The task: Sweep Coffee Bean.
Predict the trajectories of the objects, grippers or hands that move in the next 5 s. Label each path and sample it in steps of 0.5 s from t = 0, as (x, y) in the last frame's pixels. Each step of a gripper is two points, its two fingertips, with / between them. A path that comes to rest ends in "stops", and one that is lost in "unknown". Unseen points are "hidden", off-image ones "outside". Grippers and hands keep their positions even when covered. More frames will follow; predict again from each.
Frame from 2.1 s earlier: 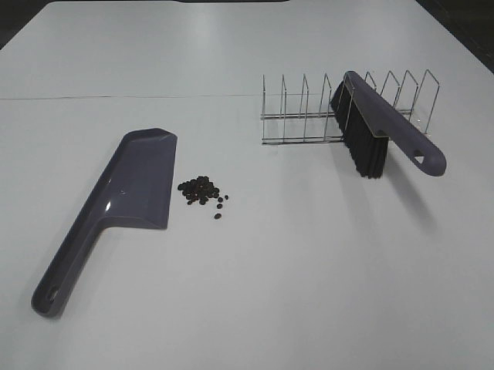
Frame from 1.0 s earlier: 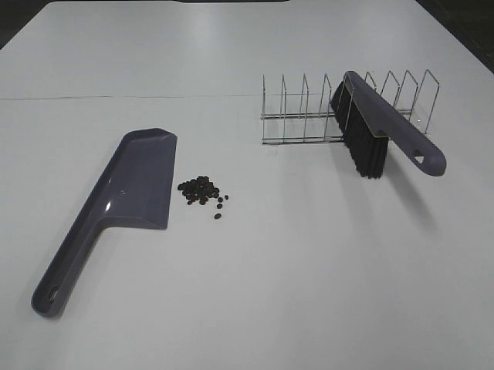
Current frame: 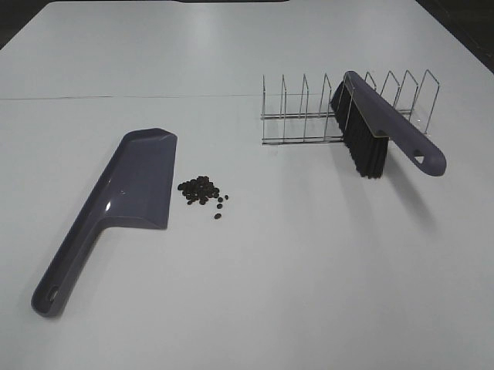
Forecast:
left gripper: outside outside outside outside outside outside outside outside (29, 230)/(94, 234) (46, 234)/(100, 238) (60, 238)/(103, 242)

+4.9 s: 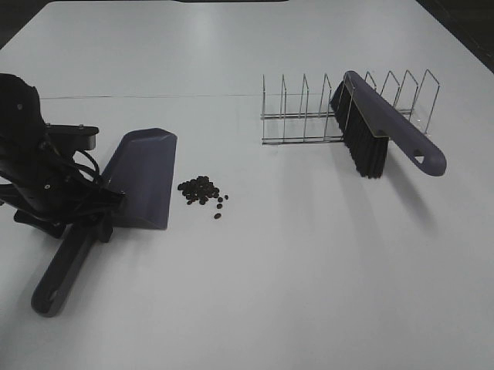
purple dustpan: (114, 207) (111, 208) (100, 211) (92, 213) (91, 212) (89, 211) (88, 212) stops
left gripper: (58, 237)/(105, 241) (59, 239)/(95, 244) (49, 241)/(80, 247) (41, 242)/(70, 249) (41, 242)/(69, 248) (39, 241)/(68, 247) (38, 241)/(66, 248) stops
right gripper: outside outside outside outside outside outside (436, 100)/(488, 106) (380, 112)/(438, 118) (350, 122)/(410, 125) (343, 130)/(400, 127) (361, 132)/(388, 128)

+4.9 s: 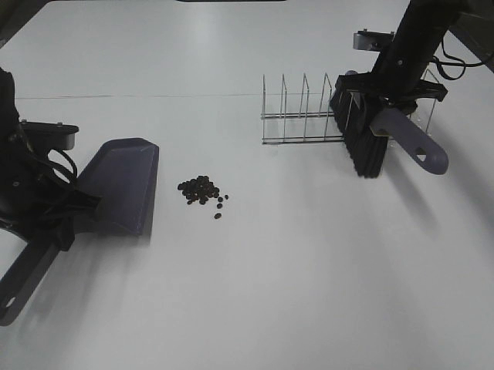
purple dustpan: (86, 214) (82, 212) (82, 208) (101, 228) (102, 238) stops
purple brush with black bristles: (382, 124) (384, 121) (400, 107) (369, 110) (329, 147) (317, 166) (293, 185) (247, 209) (155, 216) (149, 199) (168, 177)
dark coffee beans: (201, 192) (201, 192) (201, 192) (201, 192) (201, 192) (201, 192) (201, 192) (201, 192) hidden hidden (123, 204)
left gripper: (37, 244)/(65, 251) (34, 244)/(63, 250) (31, 242)/(61, 247) (52, 263)/(81, 268) (55, 279)/(85, 285) stops
right gripper: (361, 133)/(387, 128) (363, 130)/(390, 126) (374, 116)/(404, 112) (337, 120)/(370, 115) (298, 159)/(327, 151) (293, 178)/(317, 170) (274, 194)/(296, 185) (221, 215)/(247, 207) (133, 208)/(164, 210) (128, 194)/(161, 196) (148, 175)/(180, 175)

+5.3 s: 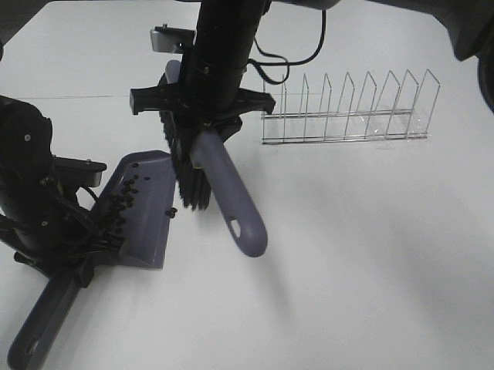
purple dustpan: (102, 240) (102, 240) (101, 241) (98, 241) (82, 237) (82, 237) (73, 238) stops
purple brush with black bristles: (207, 158) (236, 127) (244, 134) (262, 148) (270, 153) (274, 171) (261, 199) (214, 212) (156, 217) (146, 190) (176, 138)
dark coffee beans: (121, 204) (121, 204) (120, 205) (116, 205) (100, 203) (100, 203) (93, 202) (91, 202) stops
left gripper: (56, 282)/(85, 288) (56, 282)/(85, 288) (55, 283)/(84, 288) (50, 283)/(80, 289) (36, 280)/(65, 285) (36, 280)/(65, 285) (25, 280)/(55, 286) (23, 280)/(52, 286) stops
right gripper: (184, 160)/(215, 155) (215, 136)/(245, 129) (223, 142)/(251, 135) (241, 156)/(268, 148) (247, 163)/(274, 155) (252, 182)/(276, 174) (240, 209)/(265, 200) (189, 216)/(218, 213) (133, 213)/(165, 213) (124, 186)/(156, 184) (155, 141)/(187, 136)

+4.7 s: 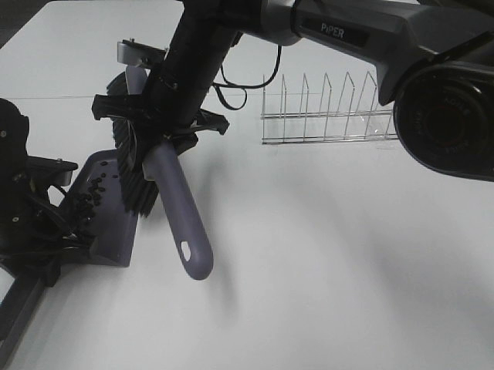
purple dustpan: (70, 239) (70, 239) (70, 239) (71, 241) (73, 243) (73, 246) (73, 246) stops
purple brush with black bristles: (157, 170) (208, 122) (319, 133) (404, 175) (397, 203) (371, 181) (369, 170) (350, 157) (340, 145) (336, 126) (332, 125)
left gripper: (21, 280)/(50, 286) (21, 280)/(50, 287) (21, 280)/(51, 287) (22, 283)/(52, 289) (23, 285)/(54, 291) (23, 288)/(53, 294) (23, 288)/(53, 294) (22, 290)/(53, 296) (21, 292)/(51, 298) stops
right gripper: (134, 168)/(166, 164) (186, 128)/(218, 123) (291, 143)/(324, 135) (377, 186)/(409, 177) (371, 214)/(401, 204) (349, 190)/(375, 183) (345, 178)/(372, 172) (327, 165)/(353, 160) (319, 153)/(345, 150) (317, 135)/(344, 133) (314, 134)/(341, 132)

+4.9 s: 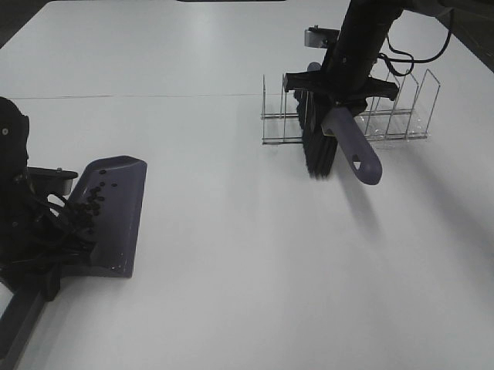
purple dustpan: (70, 249) (70, 249) (70, 249) (94, 216) (107, 207) stops
dark coffee beans: (90, 207) (90, 207) (90, 207) (105, 180) (116, 178) stops
left gripper: (20, 293)/(49, 301) (20, 293)/(49, 301) (20, 293)/(49, 301) (44, 253)/(73, 258) (63, 242)/(89, 247) (47, 241)/(94, 249) outside outside outside outside outside
right gripper: (314, 133)/(341, 132) (310, 137)/(338, 136) (296, 115)/(342, 114) (299, 82)/(348, 87) (303, 63)/(355, 68) (311, 5)/(366, 14) (370, 24)/(422, 32) (433, 48)/(482, 55) outside outside outside

